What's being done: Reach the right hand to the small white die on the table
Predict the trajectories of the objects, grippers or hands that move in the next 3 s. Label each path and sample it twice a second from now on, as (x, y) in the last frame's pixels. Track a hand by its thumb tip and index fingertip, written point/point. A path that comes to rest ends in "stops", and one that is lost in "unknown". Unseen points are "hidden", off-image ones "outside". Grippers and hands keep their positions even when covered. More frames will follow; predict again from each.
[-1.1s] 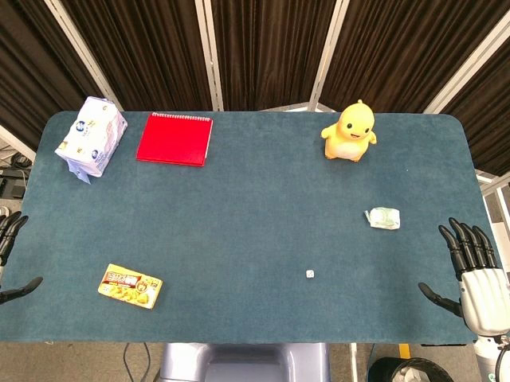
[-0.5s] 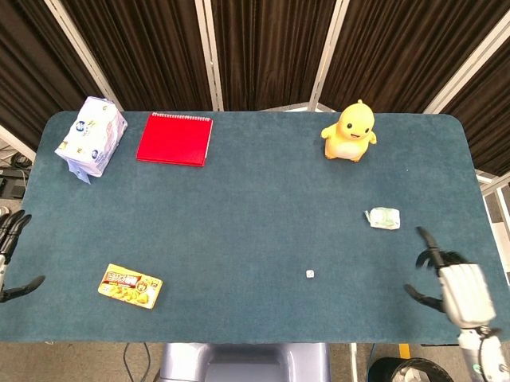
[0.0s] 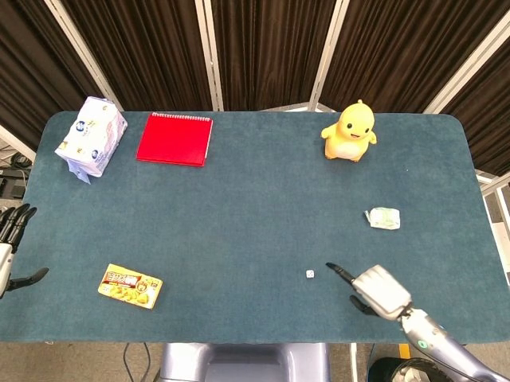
right hand: (351, 297)/(327, 264) (335, 301)/(309, 273) (336, 297)/(311, 269) (335, 299)/(310, 272) (338, 300)/(312, 272) (350, 292)/(326, 263) (366, 275)/(347, 236)

